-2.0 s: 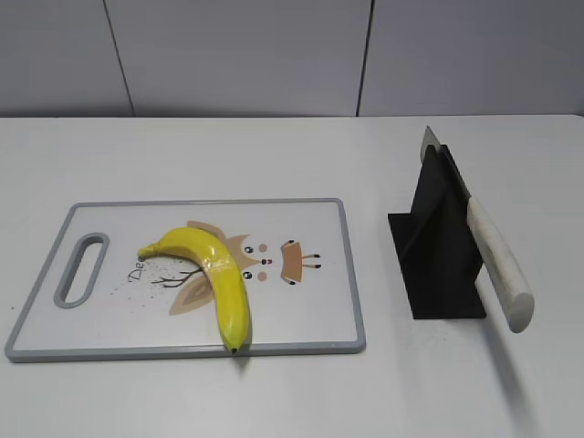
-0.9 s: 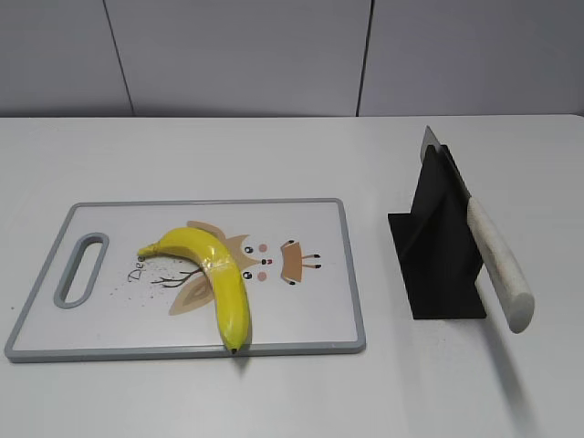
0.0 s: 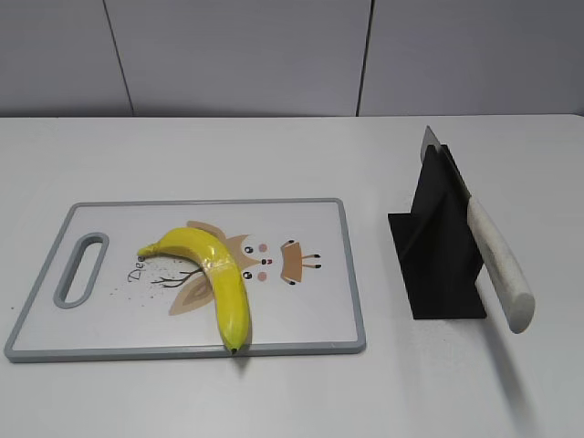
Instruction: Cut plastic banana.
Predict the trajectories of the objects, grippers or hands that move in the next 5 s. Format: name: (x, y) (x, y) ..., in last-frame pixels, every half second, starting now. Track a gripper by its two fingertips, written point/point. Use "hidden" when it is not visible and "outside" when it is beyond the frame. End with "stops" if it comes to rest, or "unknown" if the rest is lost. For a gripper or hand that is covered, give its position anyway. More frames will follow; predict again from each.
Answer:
white-handled kitchen knife: (474, 222) (474, 222) (474, 222) (474, 222) (475, 222) (475, 222) (489, 202) (502, 189) (449, 137) (379, 116) (324, 141)
robot's right gripper: outside outside (532, 284)/outside (468, 261)/(526, 261) (465, 292)/(501, 292) (472, 292)/(493, 292) (479, 263)/(501, 264) (496, 227)/(518, 230) (480, 161)/(497, 154) (421, 151)/(430, 139) (363, 174)/(361, 159)

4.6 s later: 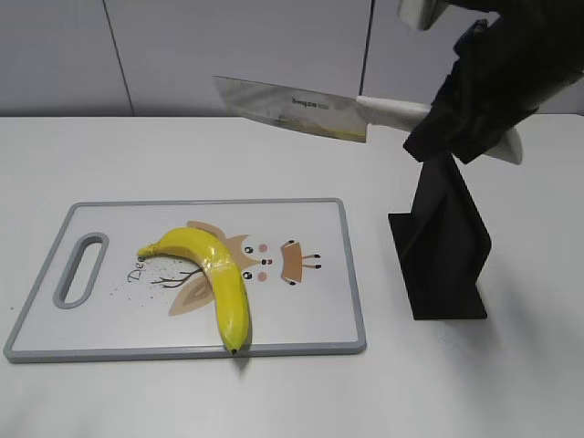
white-handled kitchen knife: (370, 117) (318, 144) (267, 172) (243, 177) (245, 180) (252, 189) (259, 229) (261, 251) (259, 212) (249, 176) (283, 130)
robot's left gripper: outside outside (80, 150)/(79, 208) (121, 180)/(123, 209) (123, 191)/(123, 192) (140, 201)/(140, 201) (164, 252)/(164, 252) (174, 276)/(174, 276) (159, 239)/(159, 240) (127, 187)/(127, 187) (120, 144)/(130, 199)
robot's right gripper: (412, 151)/(420, 138) (357, 171)/(355, 156) (325, 174)/(321, 160) (319, 186)/(315, 172) (309, 176)/(306, 163) (333, 192)/(331, 178) (338, 243)/(335, 231) (344, 268)/(341, 257) (349, 227)/(347, 214) (344, 187)/(342, 172) (367, 187)/(365, 174)

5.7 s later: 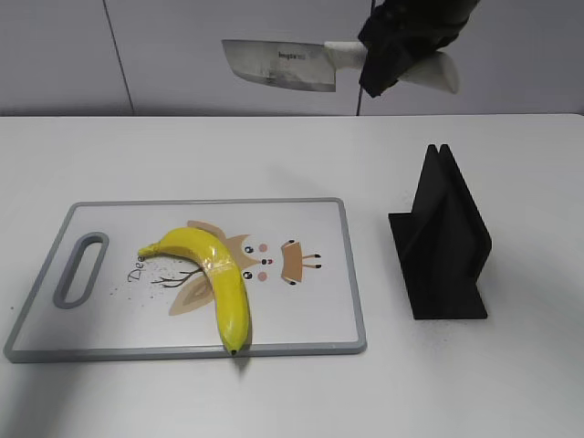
white-handled kitchen knife: (339, 67) (392, 84) (468, 125) (482, 148) (485, 159) (480, 199) (474, 216) stops
robot's right gripper: (370, 87)/(382, 81) (401, 88)/(418, 87) (472, 166)/(493, 168) (487, 176)/(507, 178) (485, 191)/(505, 192) (484, 237)/(505, 239) (465, 249)/(533, 253) (519, 254)/outside outside outside outside

